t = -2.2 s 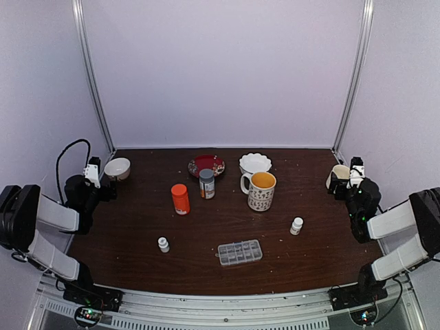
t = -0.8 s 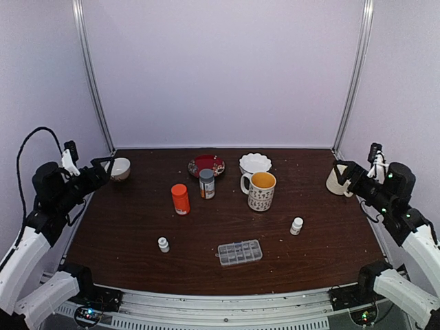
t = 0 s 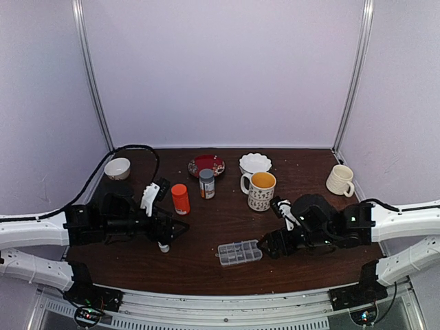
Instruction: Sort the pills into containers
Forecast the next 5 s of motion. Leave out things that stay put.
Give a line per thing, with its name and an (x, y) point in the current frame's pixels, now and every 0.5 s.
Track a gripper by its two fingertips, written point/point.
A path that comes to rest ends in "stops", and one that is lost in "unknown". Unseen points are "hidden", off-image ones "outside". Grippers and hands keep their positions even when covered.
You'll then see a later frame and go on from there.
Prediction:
clear plastic pill organizer: (240, 252) (240, 252) (240, 252) (241, 254) (241, 254) (240, 246) (240, 246) (240, 246) (240, 246) (239, 245) (237, 243)
robot's left gripper: (172, 215)/(189, 226) (188, 231)/(205, 239) (216, 263)/(221, 265) (229, 276)/(229, 276) (227, 263)/(227, 263) (229, 241)/(230, 241) (220, 241)/(230, 242) (228, 246)/(236, 246) (230, 244)/(233, 243) (228, 244)/(230, 243) (226, 243)/(227, 242)
robot's right gripper: (258, 246)/(279, 236) (245, 234)/(262, 230) (251, 233)/(252, 233) (250, 236)/(250, 236) (253, 247)/(253, 247) (251, 255)/(251, 255) (256, 244)/(260, 244) (249, 241)/(255, 243) (248, 242)/(259, 244) stops

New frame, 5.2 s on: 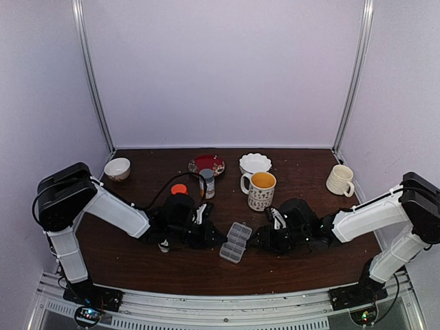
clear plastic pill organizer: (236, 243) (236, 239) (240, 231) (243, 225) (244, 220) (242, 219) (243, 220) (242, 223) (239, 224) (237, 221) (240, 214)
robot's left gripper: (225, 241)/(226, 240) (225, 240)/(226, 240) (228, 230)/(229, 229) (232, 225)/(233, 224) (228, 227)/(234, 220) (234, 224)/(238, 218) (238, 221)/(239, 219) (236, 224)/(238, 222) (234, 224)/(236, 222) (230, 226)/(232, 223) (236, 216)/(236, 213)
robot's right gripper: (247, 243)/(258, 246) (242, 239)/(253, 243) (244, 229)/(253, 235) (245, 224)/(250, 229) (249, 220)/(251, 222) (246, 219)/(248, 221) (245, 219)/(248, 222) (252, 224)/(255, 227) (254, 224)/(256, 227) (258, 215)/(261, 220) (257, 207)/(259, 212)

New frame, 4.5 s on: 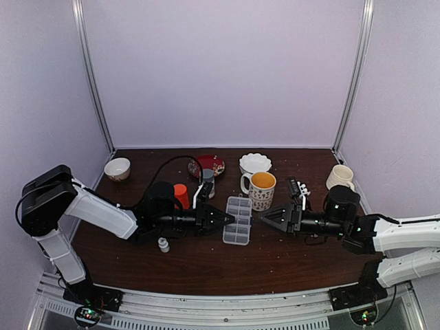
clear plastic pill organizer: (237, 221) (240, 213) (240, 214) (241, 215) (241, 217) (241, 219) (241, 219) (243, 217) (243, 217) (242, 218) (248, 223)
robot's left gripper: (232, 223)/(233, 220) (236, 215)/(235, 212) (236, 215)/(236, 212) (236, 217)/(236, 214) (236, 219)/(237, 217) (234, 223)/(236, 221) (237, 219)/(238, 217) (237, 218)/(238, 216) (237, 219)/(238, 217) (236, 220)/(238, 218) (231, 226)/(238, 218)
robot's right gripper: (258, 215)/(261, 220) (255, 206)/(258, 210) (252, 212)/(254, 214) (253, 214)/(255, 216) (253, 218)/(256, 219) (251, 215)/(260, 219) (251, 216)/(259, 220) (256, 213)/(260, 217) (258, 212)/(260, 215) (258, 218)/(259, 219) (258, 220)/(259, 220)

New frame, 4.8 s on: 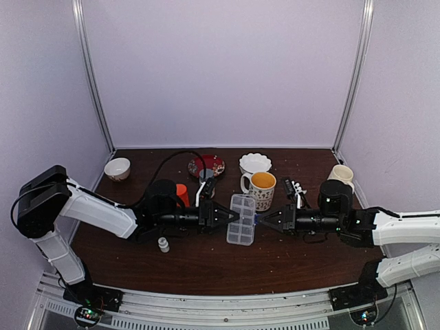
clear plastic pill organizer: (241, 219) (262, 230) (260, 238) (252, 242) (248, 243) (245, 243) stops
robot's left gripper: (235, 222)/(238, 217) (224, 229)/(236, 223) (233, 229)/(251, 231) (229, 237)/(247, 240) (229, 242)/(246, 244) (224, 241)/(241, 242) (221, 241)/(238, 243) (219, 244)/(237, 246) (213, 245)/(232, 249) (210, 249)/(229, 254) (214, 247)/(233, 254)
robot's right gripper: (258, 219)/(258, 220) (258, 221)/(258, 222) (255, 231)/(256, 231) (245, 230)/(247, 231) (238, 226)/(242, 229) (228, 229)/(233, 234) (226, 232)/(232, 237) (230, 236)/(237, 239) (237, 234)/(243, 237) (254, 244)/(259, 245) (258, 247)/(260, 247)

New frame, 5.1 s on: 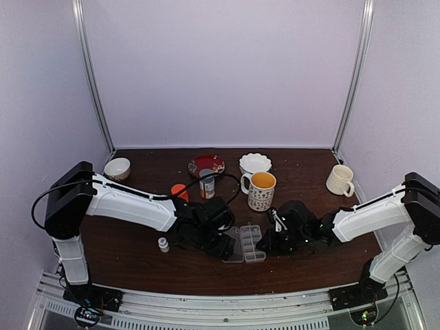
robot's left gripper: (213, 246)/(231, 253) (215, 236)/(230, 243) (229, 237)/(229, 237) (228, 246)/(228, 246) (236, 249)/(236, 249) (236, 247)/(236, 247) (225, 242)/(226, 243) (204, 213)/(215, 218) (158, 193)/(185, 201) (164, 180)/(189, 188) (166, 182)/(188, 189)
robot's right gripper: (257, 246)/(259, 247) (257, 246)/(259, 247) (256, 246)/(258, 247) (256, 247)/(258, 247) (259, 246)/(261, 246) (260, 245)/(262, 245) (263, 230)/(266, 230) (270, 227)/(274, 226) (279, 219)/(286, 218) stops

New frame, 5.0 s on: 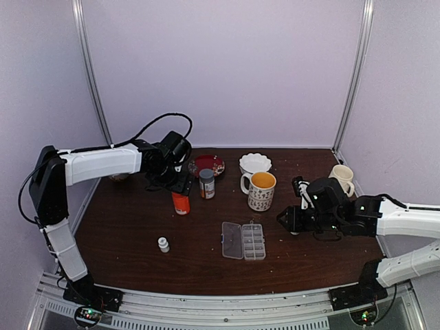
orange pill bottle: (180, 199) (180, 199) (180, 200) (188, 199) (214, 195) (223, 198) (226, 199) (232, 198) (238, 208) (234, 218) (224, 234)
robot's left gripper: (166, 182)/(188, 189) (171, 185)/(188, 191) (173, 187)/(186, 190) (177, 178)/(190, 181) (205, 177)/(212, 177) (217, 180)/(221, 181) (218, 181)/(222, 182) (222, 182)/(228, 180) (221, 181)/(231, 180) (201, 173)/(195, 206) (205, 197)/(188, 240)
robot's right gripper: (278, 218)/(287, 217) (278, 218)/(287, 217) (278, 218)/(287, 217) (270, 213)/(278, 213) (248, 204)/(262, 194) (237, 219)/(243, 201) (232, 217)/(236, 207) (235, 216)/(245, 203) (243, 221)/(254, 206) (239, 233)/(245, 218) (231, 252)/(233, 237)

